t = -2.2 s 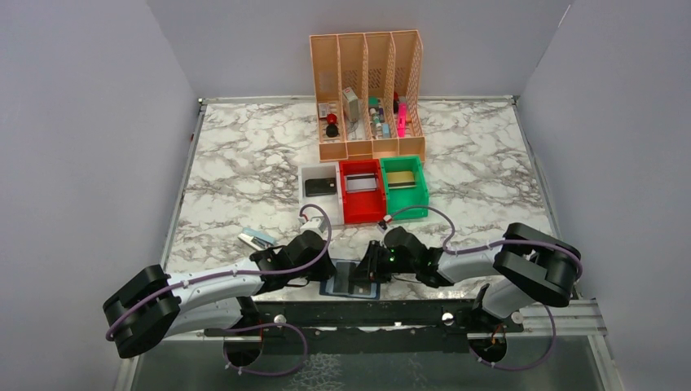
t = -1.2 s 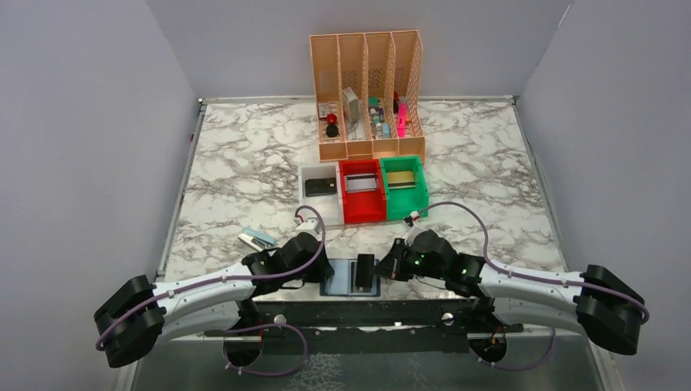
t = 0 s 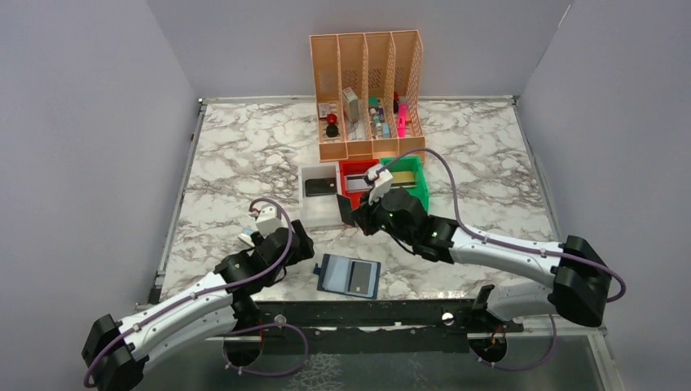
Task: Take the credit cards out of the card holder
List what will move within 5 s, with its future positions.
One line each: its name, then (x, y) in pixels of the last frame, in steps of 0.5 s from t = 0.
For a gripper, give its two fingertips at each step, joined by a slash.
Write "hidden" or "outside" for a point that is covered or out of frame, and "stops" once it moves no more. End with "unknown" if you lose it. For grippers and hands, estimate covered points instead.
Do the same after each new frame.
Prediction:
first black credit card: (345, 210) (324, 189) hidden hidden hidden (320, 187) stops
robot's left gripper: (285, 247)/(311, 240) (274, 248)/(301, 237) (269, 245)/(295, 232) (269, 245)/(295, 232) (269, 245)/(295, 231) (269, 245)/(295, 232) (305, 236)/(327, 237) (341, 255)/(353, 260) (350, 265)/(360, 269) (355, 269)/(362, 272) (347, 269)/(355, 271)
robot's right gripper: (351, 212)/(351, 212) (326, 184)/(326, 184) (326, 182)/(326, 182) (325, 183)/(325, 182) (324, 187)/(328, 180) (323, 187)/(330, 179) (361, 232)/(372, 229) (365, 266)/(373, 266) (365, 276)/(371, 275) stops

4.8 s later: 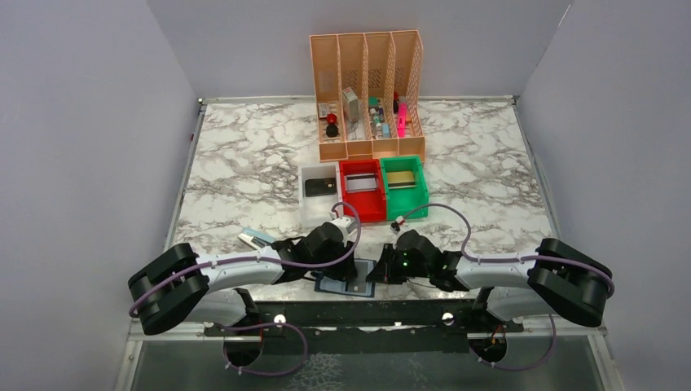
robot's left gripper: (349, 270)/(357, 273) (343, 266)/(353, 270) (343, 268)/(350, 270) (345, 268)/(347, 269) (344, 269)/(344, 269) (340, 271)/(340, 271) (339, 272)/(339, 272) (339, 272)/(339, 272) (339, 272)/(339, 272) (338, 271)/(338, 271) (337, 273)/(346, 274)
robot's right gripper: (368, 278)/(369, 278) (365, 276)/(365, 276) (365, 275)/(365, 275) (364, 274)/(364, 274) (364, 274)/(364, 274) (366, 268)/(366, 268) (362, 263)/(368, 263) (356, 267)/(361, 266) (359, 268)/(359, 268) (366, 264)/(366, 264) (359, 265)/(361, 265)

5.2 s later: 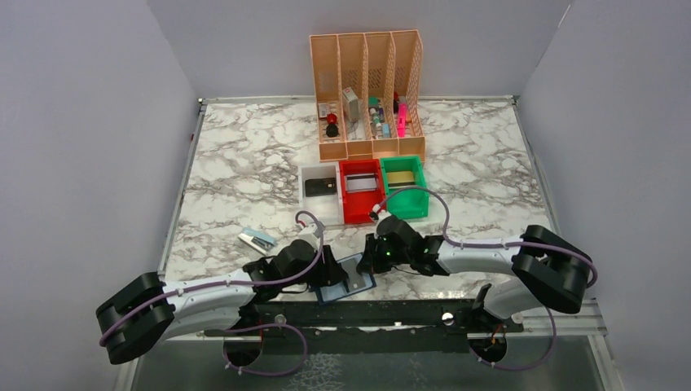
second black credit card: (353, 275) (353, 275) (350, 275) (349, 275) (345, 275) (341, 275) (343, 274) (345, 272) (338, 267) (335, 256) (341, 246)
robot's left gripper: (338, 275)/(347, 275) (343, 274)/(348, 274) (342, 274)/(343, 274) (342, 276)/(342, 276) (338, 275)/(338, 275) (335, 274)/(335, 274) (337, 272)/(337, 272) (339, 272)/(342, 272) (337, 268)/(337, 268) (331, 259)/(331, 259) (337, 244)/(337, 244)
robot's right gripper: (358, 269)/(359, 268) (356, 268)/(357, 268) (356, 268)/(357, 268) (355, 268)/(355, 268) (356, 267)/(356, 267) (354, 263)/(356, 262) (354, 270)/(356, 270) (352, 270)/(353, 270) (354, 267)/(355, 267) (359, 258)/(367, 258) (358, 242)/(377, 242)

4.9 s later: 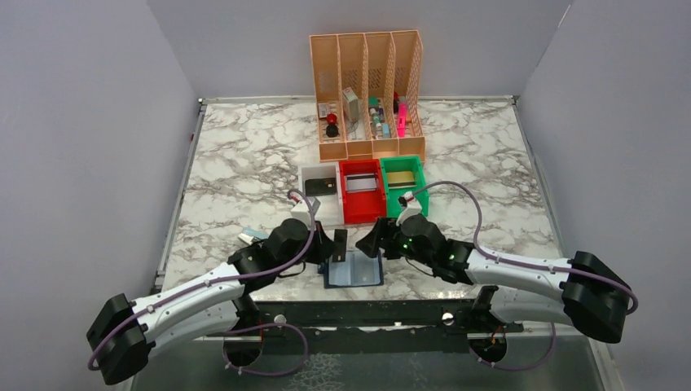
second black credit card: (339, 245) (349, 248) (352, 244) (353, 245) (354, 241) (353, 218) (342, 192) (323, 179) (310, 190) hidden hidden
robot's left gripper: (337, 245)/(337, 245) (346, 248)/(346, 248) (348, 244)/(348, 244) (348, 247)/(348, 247) (342, 247)/(351, 250) (301, 231)/(329, 230) (271, 234)/(300, 222) (265, 237)/(291, 222) stops
robot's right gripper: (358, 242)/(377, 242) (358, 241)/(368, 240) (357, 245)/(360, 244) (358, 246)/(358, 246) (359, 246)/(359, 246) (360, 225)/(360, 225) (341, 191)/(341, 191) (328, 178)/(328, 178) (325, 184)/(325, 184) (323, 182)/(324, 180) (321, 188)/(326, 179)

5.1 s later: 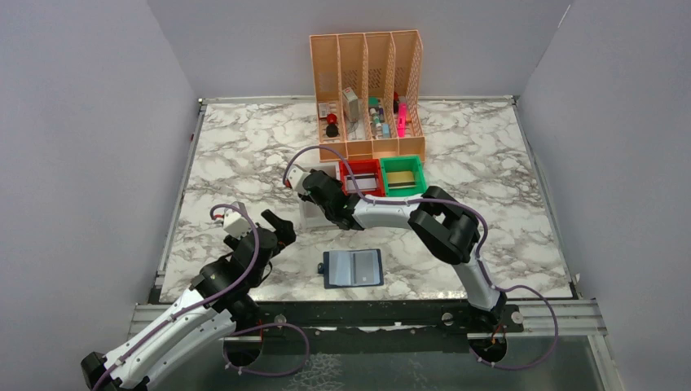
robot's left gripper: (264, 238)/(289, 222) (266, 236)/(291, 222) (311, 233)/(334, 237) (341, 256)/(354, 261) (330, 265)/(345, 269) (331, 270)/(339, 272) (333, 271)/(338, 272) stops
robot's right gripper: (321, 189)/(326, 179) (316, 187)/(326, 176) (359, 240)/(370, 238) (365, 262)/(373, 261) (365, 268)/(373, 268) (364, 266)/(372, 266) (356, 266)/(364, 266) (359, 263)/(367, 263) (361, 265)/(369, 265) (359, 264)/(366, 264) (353, 262)/(360, 262)

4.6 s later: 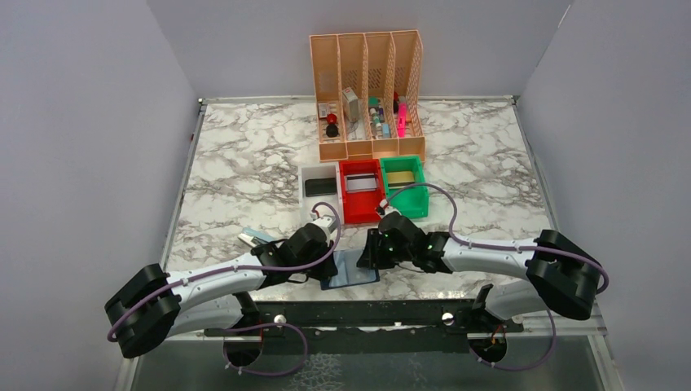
robot's left gripper: (336, 271)/(337, 271) (337, 270)/(338, 271) (322, 258)/(331, 259) (308, 246)/(318, 246) (336, 254)/(346, 256) (350, 265)/(358, 268) (348, 269)/(355, 271) (343, 269)/(350, 270) (338, 269)/(343, 270) (341, 268)/(346, 269) (344, 267)/(347, 267)
robot's right gripper: (358, 264)/(365, 264) (352, 263)/(359, 262) (331, 260)/(338, 259) (334, 265)/(341, 264) (368, 257)/(376, 258) (369, 263)/(375, 263) (368, 267)/(371, 267) stops

